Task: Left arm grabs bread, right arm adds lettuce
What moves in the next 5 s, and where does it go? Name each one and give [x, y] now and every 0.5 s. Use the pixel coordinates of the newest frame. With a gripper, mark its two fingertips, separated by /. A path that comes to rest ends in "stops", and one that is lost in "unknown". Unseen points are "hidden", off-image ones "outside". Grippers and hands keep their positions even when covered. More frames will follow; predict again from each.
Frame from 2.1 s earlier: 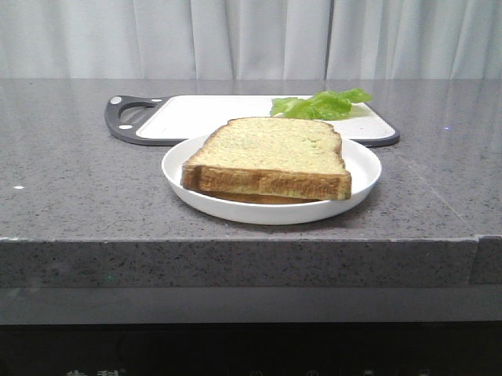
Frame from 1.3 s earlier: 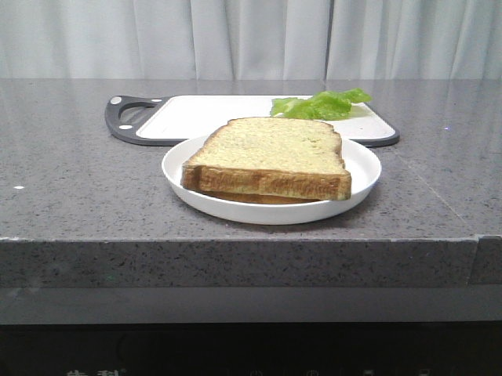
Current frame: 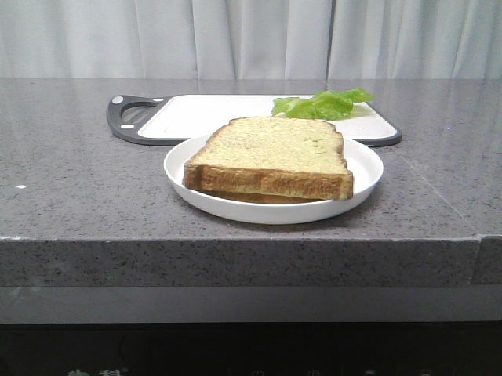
thick bread slice: [269, 157] [269, 157] [269, 157] [269, 157] [269, 157] [262, 148] [222, 98] [80, 67] [10, 99] hidden hidden
left gripper: outside outside outside [132, 78]/[200, 55] [203, 136]/[250, 124] [203, 140]/[243, 131] [179, 75]/[206, 67] outside outside outside outside

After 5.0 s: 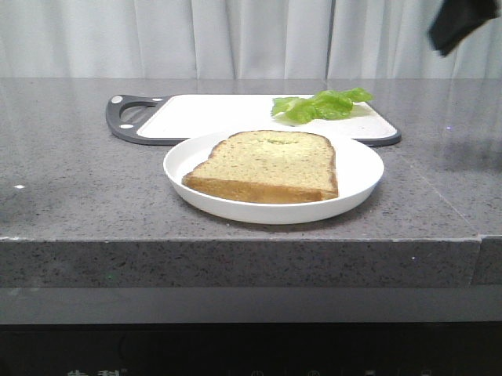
green lettuce leaf: [321, 106] [321, 106] [321, 106] [322, 106] [332, 68] [310, 72] [292, 96] [292, 131] [292, 152] stops
right gripper: [440, 52]/[499, 23] [353, 87]/[404, 67] [332, 111]/[377, 92] [348, 111]/[360, 109] [361, 70]/[368, 71] [349, 75]/[357, 78] [337, 99]/[346, 104] [333, 132]/[345, 138] [341, 136]/[354, 144] [367, 97]/[381, 108] [393, 59]/[408, 72]

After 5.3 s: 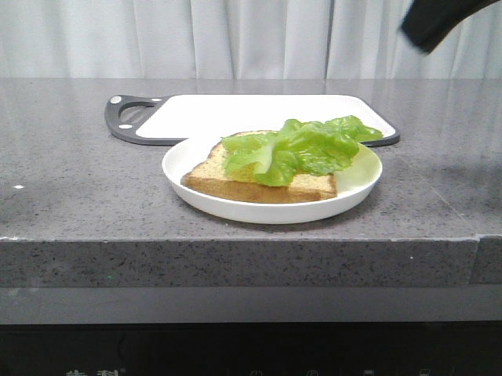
thick bread slice: hidden hidden hidden [40, 45] [189, 64] [304, 83] [295, 99] [286, 115] [278, 128] stops
left gripper: outside outside outside outside outside [251, 62]/[275, 47] [230, 86]/[265, 62] [208, 110]/[256, 76] [191, 129]/[248, 88] outside outside

